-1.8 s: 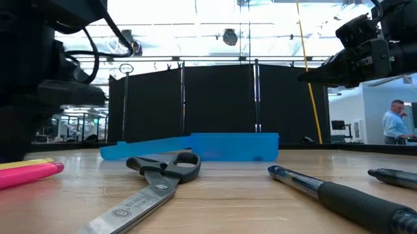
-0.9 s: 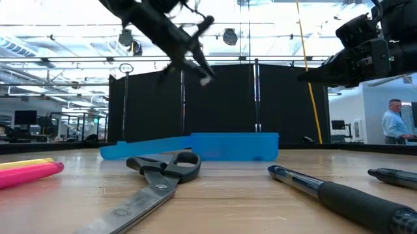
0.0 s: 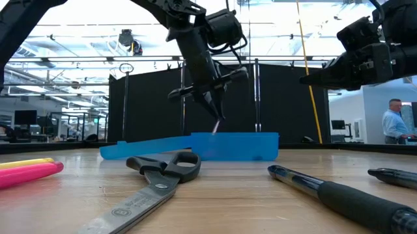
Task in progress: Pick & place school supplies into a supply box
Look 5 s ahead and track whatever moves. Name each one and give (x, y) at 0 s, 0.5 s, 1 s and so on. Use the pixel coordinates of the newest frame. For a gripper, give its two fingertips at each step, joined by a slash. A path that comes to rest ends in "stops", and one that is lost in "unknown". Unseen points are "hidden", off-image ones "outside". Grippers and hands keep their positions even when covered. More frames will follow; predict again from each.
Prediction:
robot's left gripper: (221, 117)/(222, 117) (221, 135)/(222, 134) (219, 138)/(223, 137) (220, 133)/(233, 130) (210, 58)/(214, 57) (185, 27)/(185, 27) (157, 73)/(157, 73) (136, 99)/(136, 99) (107, 75)/(107, 75) (111, 70)/(110, 69) (114, 88)/(113, 87)
robot's right gripper: (298, 79)/(298, 79) (297, 71)/(297, 71) (298, 71)/(298, 71) (298, 70)/(298, 70) (302, 66)/(302, 66) (302, 67)/(302, 67) (302, 62)/(302, 62) (302, 67)/(302, 67) (301, 53)/(301, 53) (277, 23)/(277, 23) outside

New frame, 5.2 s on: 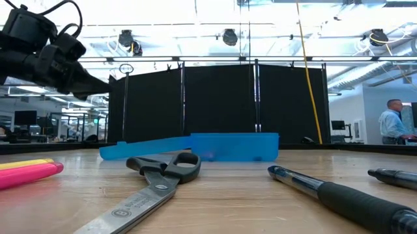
black pen: (397, 178) (397, 178) (397, 178) (397, 178) (400, 177) (410, 173) (381, 180) (352, 175) (357, 179) stops
robot's right gripper: outside outside outside outside outside outside outside (351, 148)/(351, 148) (323, 75)/(323, 75) (399, 75)/(399, 75) (366, 103)/(372, 105)

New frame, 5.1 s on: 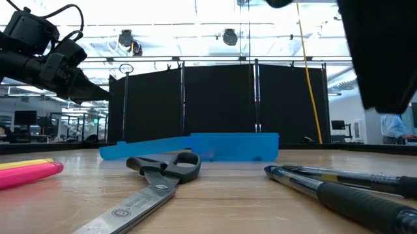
black pen: (358, 180) (357, 178) (355, 179) (333, 161) (285, 33) (235, 60) (227, 87) (226, 114) (219, 122) hidden hidden
black pen: (345, 200) (345, 200) (343, 200) (317, 196) stops
robot's right gripper: (352, 114)/(366, 115) outside outside (391, 212)/(389, 209) (274, 31)/(276, 33) (230, 65)/(233, 66) (229, 123)/(231, 124) (231, 132)/(233, 133) (217, 134)/(219, 135) (211, 145)/(213, 146) (203, 144)/(208, 148)

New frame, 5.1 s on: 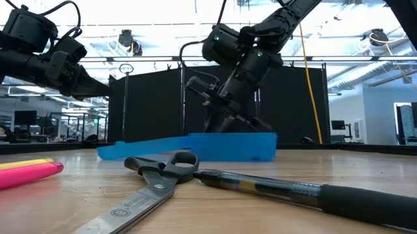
robot's left gripper: (115, 93)/(114, 92) (114, 94)/(114, 93) (117, 84)/(117, 83) (120, 87)/(121, 87) (117, 99)/(117, 98) (120, 84)/(122, 83) (147, 83)/(149, 82) (109, 136)/(113, 135) (42, 131)/(48, 129) outside outside
robot's right gripper: (199, 142)/(205, 145) (196, 116)/(201, 120) (235, 36)/(235, 38) (271, 57)/(271, 57) (290, 59)/(290, 59) (300, 66)/(300, 66) (300, 50)/(300, 50) (300, 57)/(300, 57) (300, 57)/(300, 57) (300, 53)/(300, 53) (300, 48)/(300, 48)

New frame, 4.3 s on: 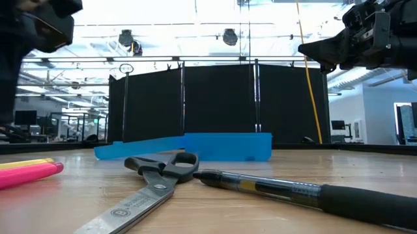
yellow highlighter: (23, 165) (23, 165) (23, 165) (23, 165) (38, 143) (52, 121) (92, 96) (204, 66) hidden hidden hidden
robot's left gripper: (2, 124)/(8, 122) outside outside outside outside outside (103, 89)/(105, 88) (223, 73)/(224, 71) (224, 135)/(226, 134) (215, 151)/(217, 150) (220, 147)/(231, 142)
robot's right gripper: (300, 54)/(300, 54) (300, 52)/(300, 52) (301, 42)/(301, 42) (301, 42)/(301, 42) (301, 42)/(301, 42) (300, 45)/(300, 45) (300, 46)/(300, 46) (300, 47)/(300, 47) (300, 55)/(300, 55) stops

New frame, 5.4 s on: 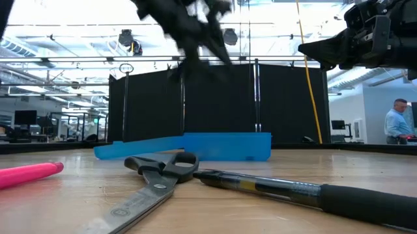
robot's left gripper: (225, 77)/(233, 67) (167, 36)/(168, 32) (176, 51)/(176, 51) (131, 55)/(131, 55) (115, 66)/(114, 66) (114, 93)/(114, 93) (118, 92)/(116, 92) (121, 83)/(120, 81) (117, 93)/(117, 91) stops
robot's right gripper: (300, 53)/(300, 53) (301, 43)/(301, 43) (300, 50)/(300, 50) (300, 78)/(300, 78) (297, 79)/(297, 79) (282, 66)/(282, 66) outside (238, 14)/(238, 14) (243, 77)/(256, 89) (254, 110)/(281, 135) outside

